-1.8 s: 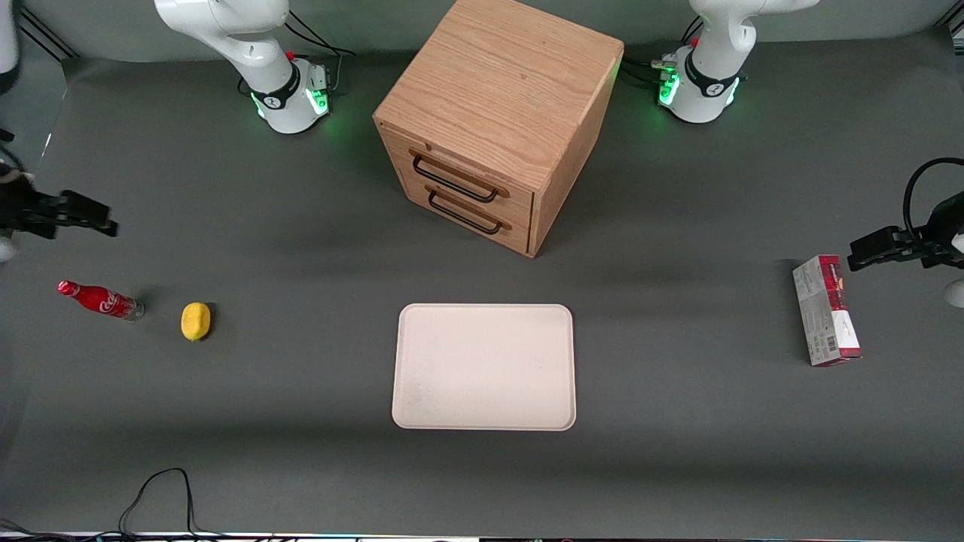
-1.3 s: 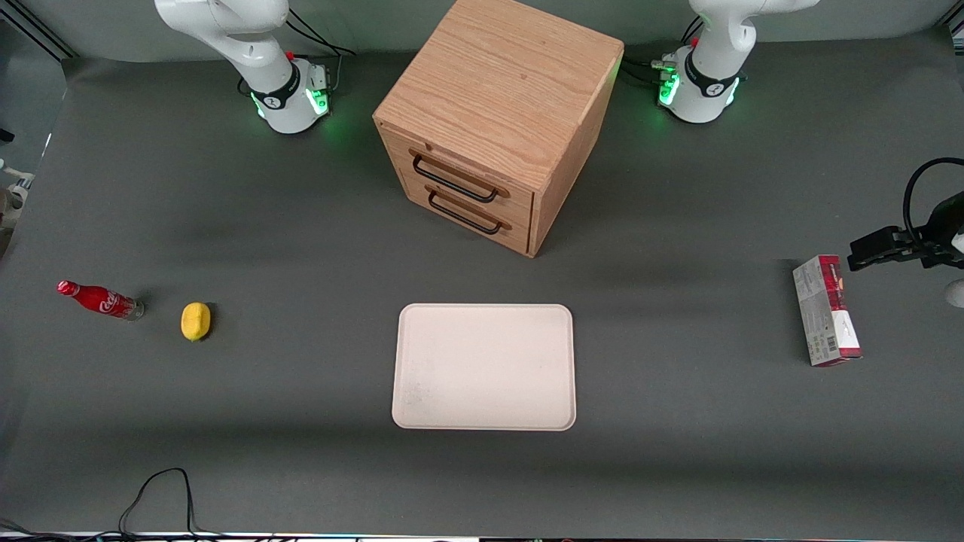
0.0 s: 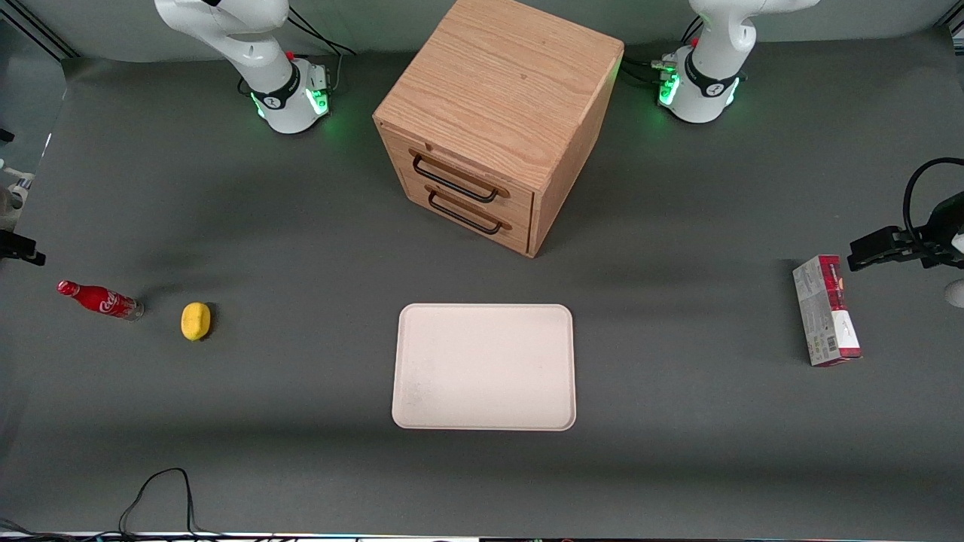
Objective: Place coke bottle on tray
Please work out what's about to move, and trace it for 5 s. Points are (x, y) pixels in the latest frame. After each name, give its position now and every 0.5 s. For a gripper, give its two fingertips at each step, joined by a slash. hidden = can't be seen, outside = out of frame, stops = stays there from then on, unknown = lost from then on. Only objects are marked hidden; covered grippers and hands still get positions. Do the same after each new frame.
red coke bottle: (102, 300) (102, 300) (102, 300) (102, 300) (102, 300) (105, 301) (43, 296) (6, 273) (54, 277) (208, 298) (339, 311)
gripper: outside/(44, 263) (28, 290)/(72, 281) (52, 303)/(92, 293) (58, 302)/(98, 292) (69, 302)/(94, 295) (73, 302)/(88, 298) (7, 298)/(24, 292) outside outside/(0, 271) (181, 298)/(202, 288) (332, 299)/(352, 289)

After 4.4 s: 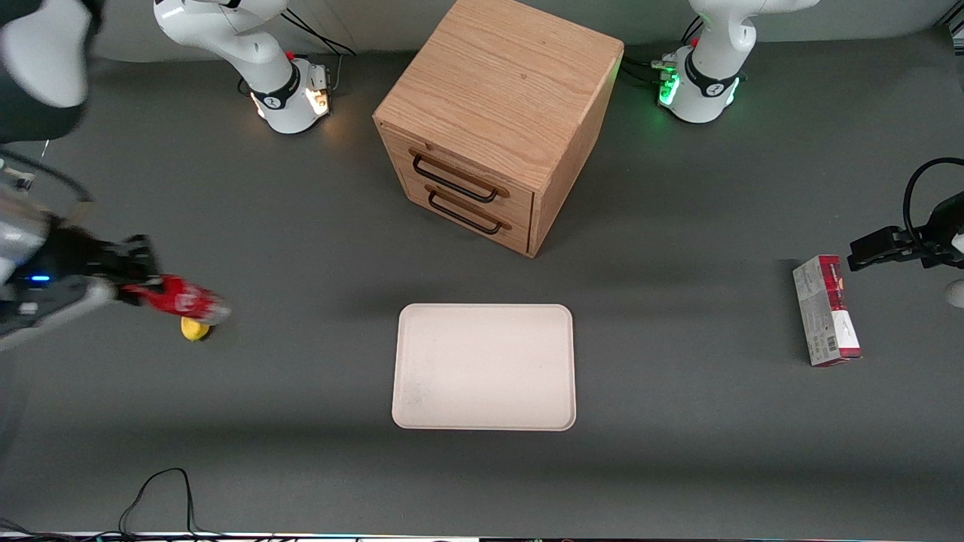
red coke bottle: (179, 297) (330, 307) (386, 331) hidden (405, 379) stops
gripper: (147, 299)/(168, 289) (315, 300)/(335, 290) (365, 322)/(384, 312) (389, 379)/(405, 371) (396, 383)/(411, 375) (386, 388)/(422, 369) (355, 353)/(406, 328) (251, 273)/(311, 252) (123, 253)/(179, 244) (103, 240)/(159, 235) (92, 240)/(147, 237)

